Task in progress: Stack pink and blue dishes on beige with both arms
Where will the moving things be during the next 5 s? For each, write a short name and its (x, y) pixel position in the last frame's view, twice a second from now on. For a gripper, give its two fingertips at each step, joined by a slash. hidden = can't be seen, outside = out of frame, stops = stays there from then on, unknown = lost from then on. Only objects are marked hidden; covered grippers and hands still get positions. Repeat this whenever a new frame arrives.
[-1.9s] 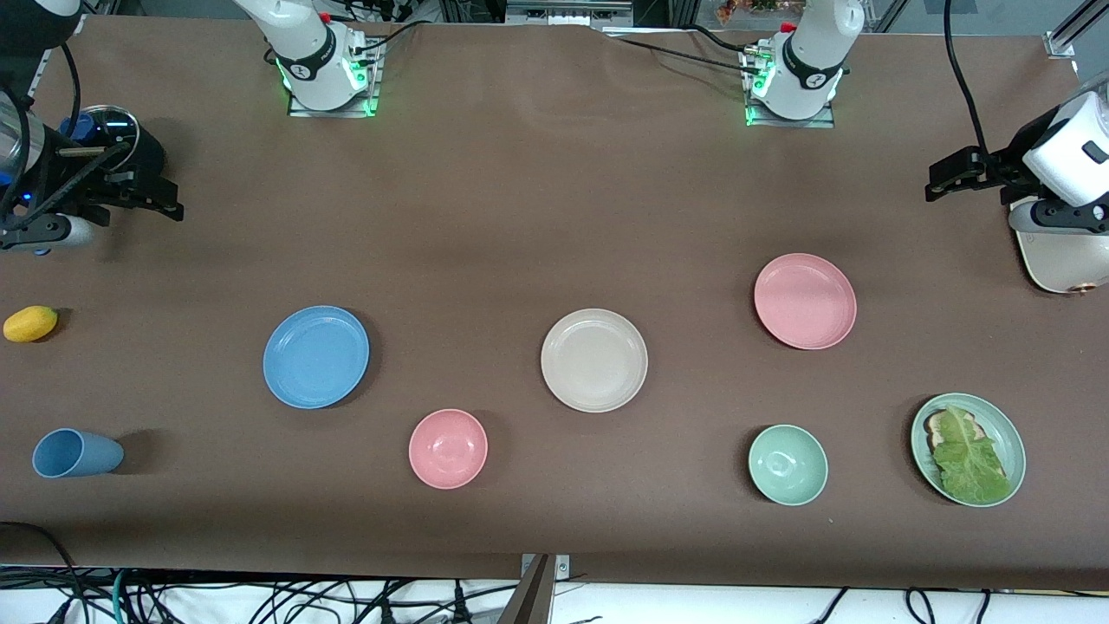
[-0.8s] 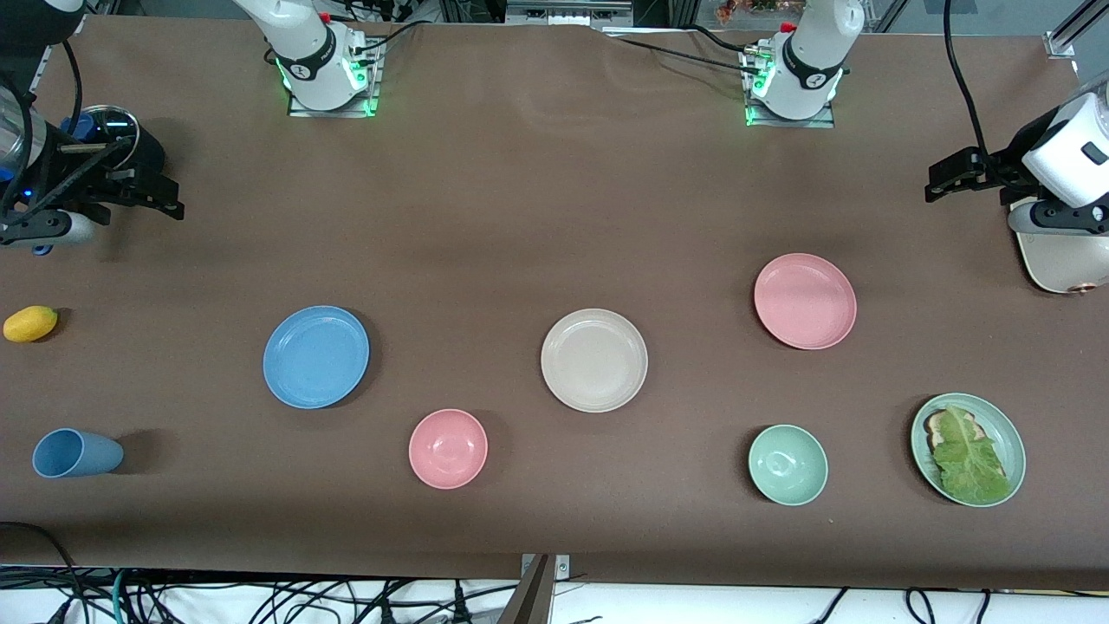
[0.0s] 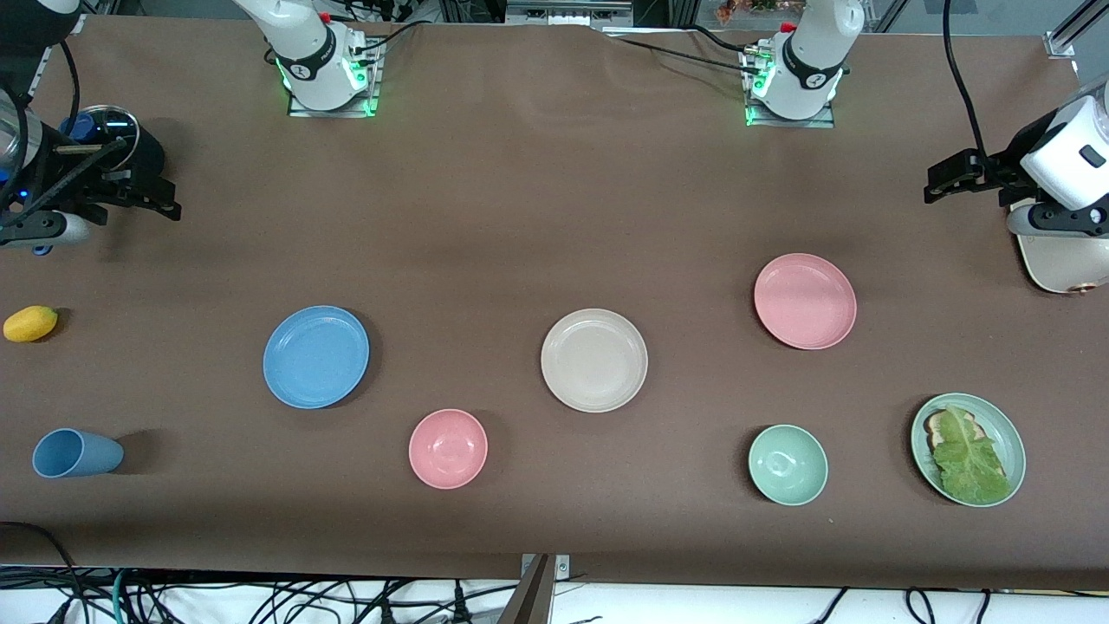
robot's left gripper: (928, 195)/(997, 198) (928, 196)/(996, 199) (927, 196)/(996, 199) (927, 197)/(995, 200) (912, 222)/(977, 224) (867, 297)/(924, 300) (838, 330)/(889, 332) (855, 356)/(901, 356) (850, 343)/(895, 344) (834, 316)/(879, 318) (829, 310)/(873, 312)
robot's right gripper: (108, 219)/(175, 214) (108, 219)/(175, 215) (108, 219)/(175, 215) (108, 219)/(175, 215) (108, 219)/(175, 215) (107, 219)/(174, 215) (107, 220)/(174, 216) (99, 233)/(168, 229) (100, 236)/(169, 233) (94, 245)/(163, 242) (92, 245)/(160, 242)

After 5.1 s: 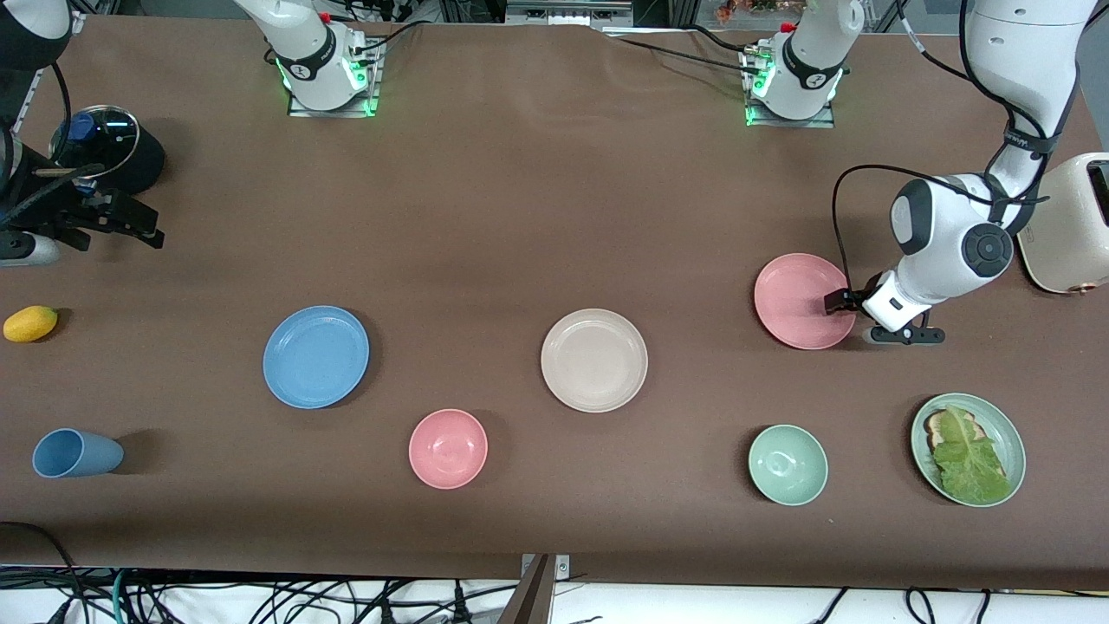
pink plate: (806, 302) (806, 302) (806, 302) (805, 302) (801, 303) (799, 303) (802, 303) (764, 309) (700, 313) (640, 322) (610, 335)
robot's left gripper: (829, 310)/(873, 312) (829, 310)/(872, 311) (825, 306)/(866, 307) (835, 308)/(850, 308) (843, 306)/(847, 306) (844, 304)/(848, 304) (854, 303)/(857, 303) (825, 304)/(828, 304) (753, 303)/(756, 303) (683, 305)/(686, 305) (649, 312)/(652, 311)
robot's right gripper: (90, 245)/(158, 242) (110, 249)/(174, 247) (124, 248)/(188, 244) (115, 222)/(181, 217) (110, 212)/(177, 208) (112, 213)/(179, 208) (118, 219)/(183, 215) (139, 248)/(200, 245) (173, 281)/(229, 278) (209, 339)/(258, 336) (238, 363)/(283, 360)

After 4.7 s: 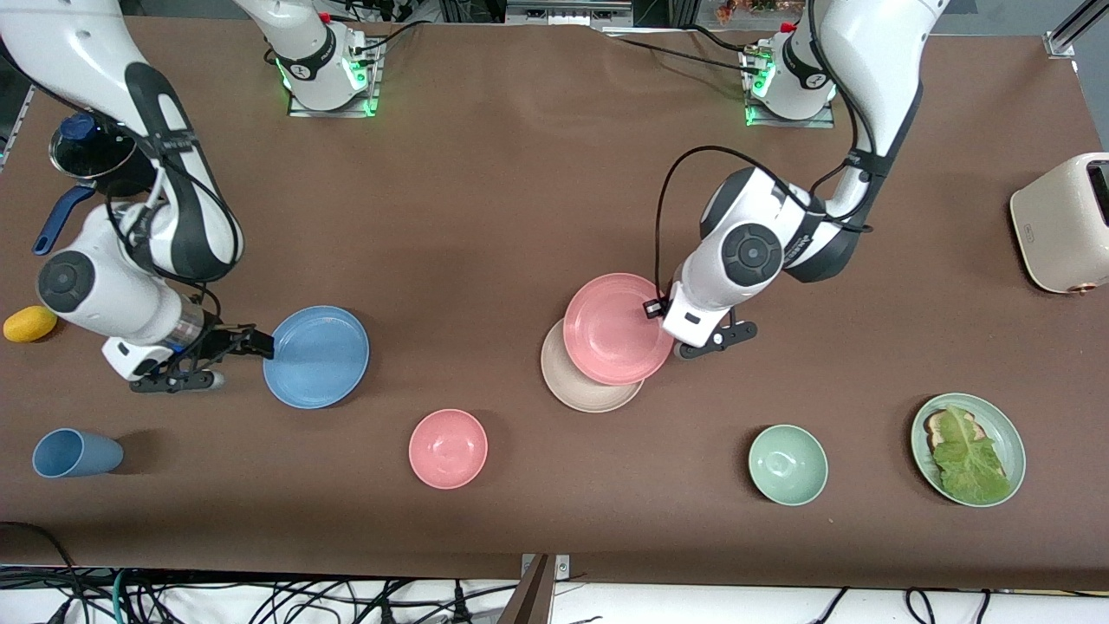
pink plate: (619, 328) (604, 341) (596, 350) (595, 355) (596, 359) stops
blue plate: (315, 357) (315, 357) (315, 357) (317, 358) (318, 357) (335, 350) (398, 339) (488, 335) (561, 346) (585, 358) (589, 368)
robot's left gripper: (666, 309)/(669, 308) (645, 318)/(647, 317) (643, 331)/(645, 331) (646, 342)/(648, 341) (645, 350)/(648, 349) (639, 354)/(657, 352) (645, 352)/(693, 348) (727, 338)/(780, 339) (829, 333)/(885, 337) (916, 307)/(979, 305) (913, 265)/(981, 266)
robot's right gripper: (220, 357)/(268, 354) (241, 362)/(285, 359) (254, 361)/(283, 359) (268, 361)/(272, 361) (265, 360)/(267, 360) (264, 350)/(267, 350) (337, 336)/(340, 336) (435, 324)/(437, 324) (522, 319)/(524, 320) (538, 342)/(540, 343) (542, 343)/(544, 344)

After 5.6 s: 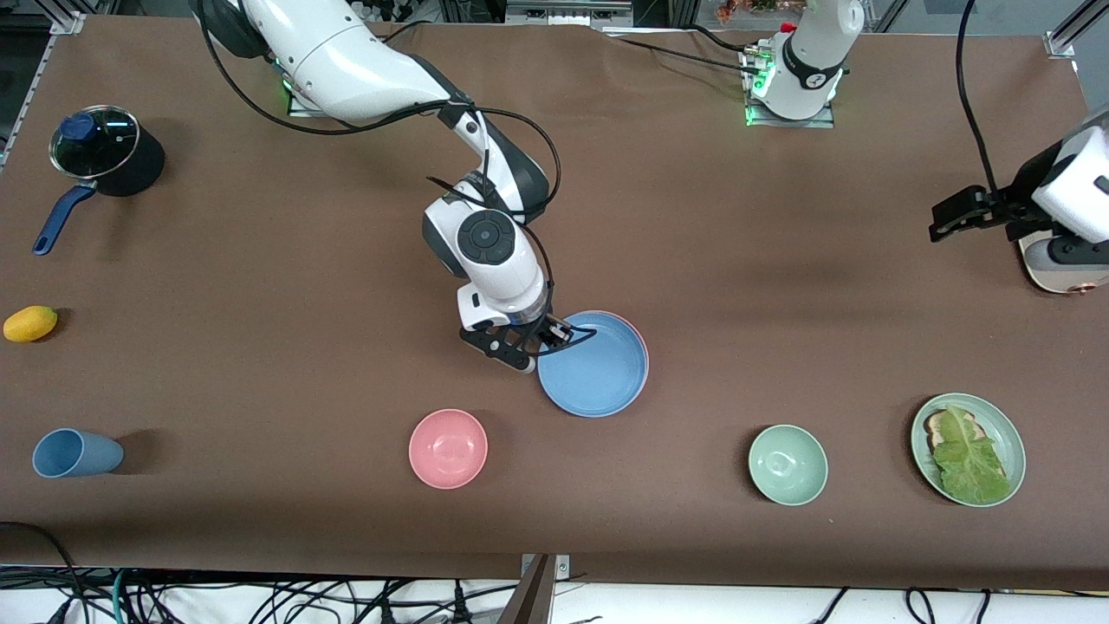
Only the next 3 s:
robot's left gripper: (934, 234)/(1005, 233) (938, 223)/(1010, 227) (941, 207)/(1014, 211) stops
robot's right gripper: (536, 338)/(553, 347) (510, 339)/(536, 352) (387, 353)/(438, 367) (256, 328)/(314, 338) (149, 261)/(215, 266) (114, 243)/(182, 247) (81, 228)/(154, 233)

